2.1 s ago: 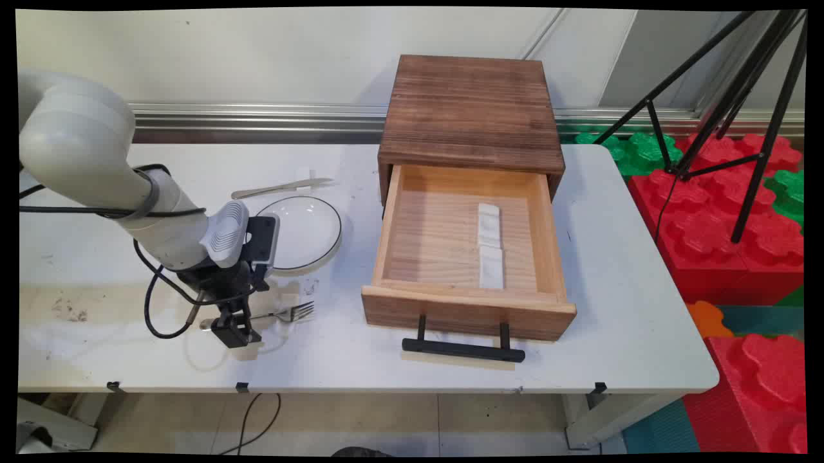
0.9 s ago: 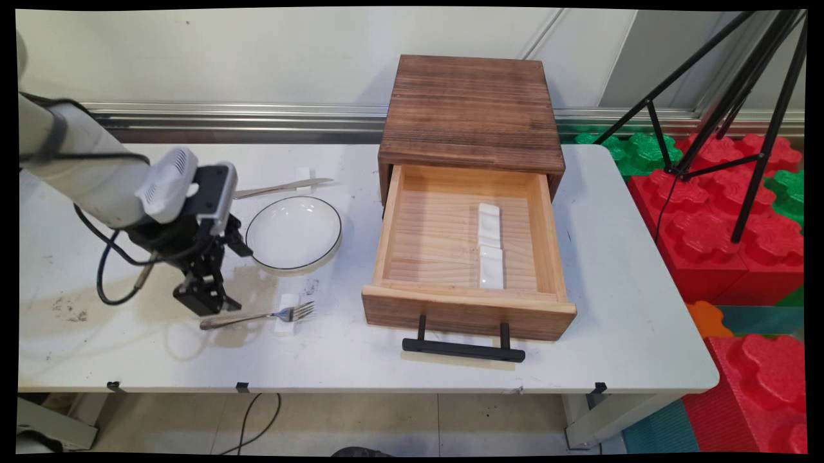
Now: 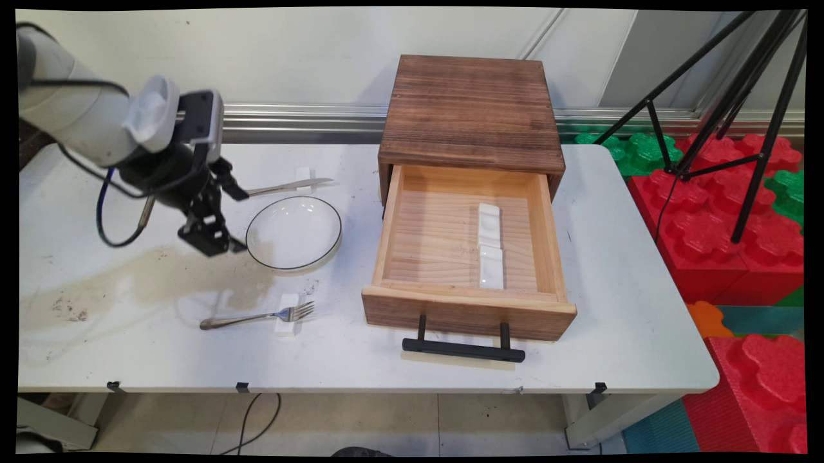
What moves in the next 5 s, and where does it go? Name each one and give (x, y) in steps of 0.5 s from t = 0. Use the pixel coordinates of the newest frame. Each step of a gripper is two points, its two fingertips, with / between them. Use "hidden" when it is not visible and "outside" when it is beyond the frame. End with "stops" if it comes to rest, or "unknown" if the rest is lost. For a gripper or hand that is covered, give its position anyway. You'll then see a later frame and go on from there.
robot gripper: (243, 248)/(247, 197) (254, 212)/(251, 164) (256, 192)/(250, 148) (257, 173)/(249, 132) (260, 165)/(252, 127) (264, 167)/(258, 131) (269, 176)/(267, 142) (275, 184)/(275, 151) (280, 188)/(281, 156) (283, 193)/(286, 160) (285, 192)/(287, 173)

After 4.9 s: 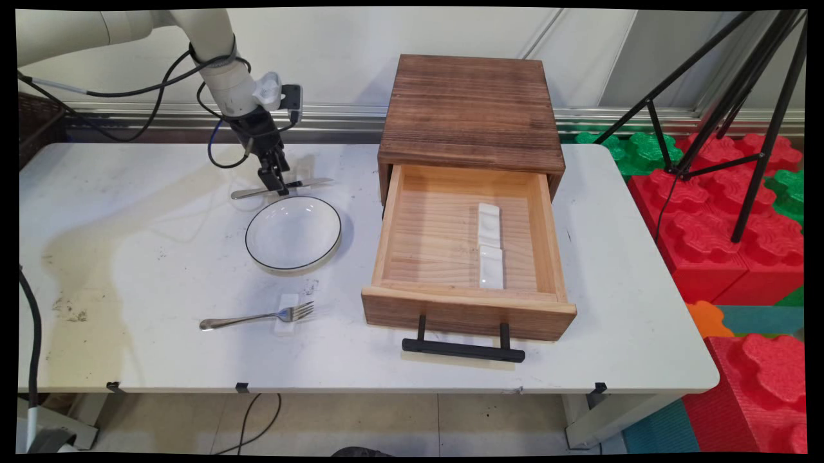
silver table knife: (281, 188) (280, 185) (278, 185) (273, 169) (268, 152) (264, 133) (261, 122) (276, 125) (291, 128) (310, 132) (344, 139)
robot gripper: (285, 193)/(287, 170) (286, 189)/(286, 181) (283, 189)/(283, 181) (279, 172)/(278, 165) (274, 154)/(273, 148) (270, 137)/(269, 130) (268, 125)/(266, 118) (283, 128)/(282, 121) (297, 131)/(297, 124) (316, 136)/(316, 128) (350, 144)/(350, 136)

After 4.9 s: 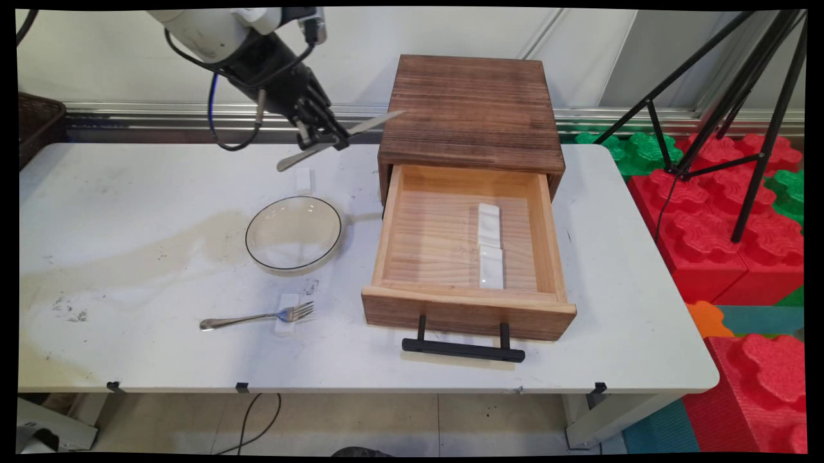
silver table knife: (339, 138) (380, 146) (416, 154) (452, 169) (472, 182) (481, 193) (477, 202) (474, 209) (470, 217) (468, 223) (470, 226)
robot gripper: (345, 143)/(345, 135) (384, 151)/(385, 143) (419, 160)/(421, 152) (455, 176)/(456, 167) (474, 188)/(474, 179) (482, 199)/(482, 190) (478, 208)/(478, 199) (474, 215)/(475, 207) (470, 222)/(471, 214) (467, 228)/(468, 220) (470, 231)/(471, 223)

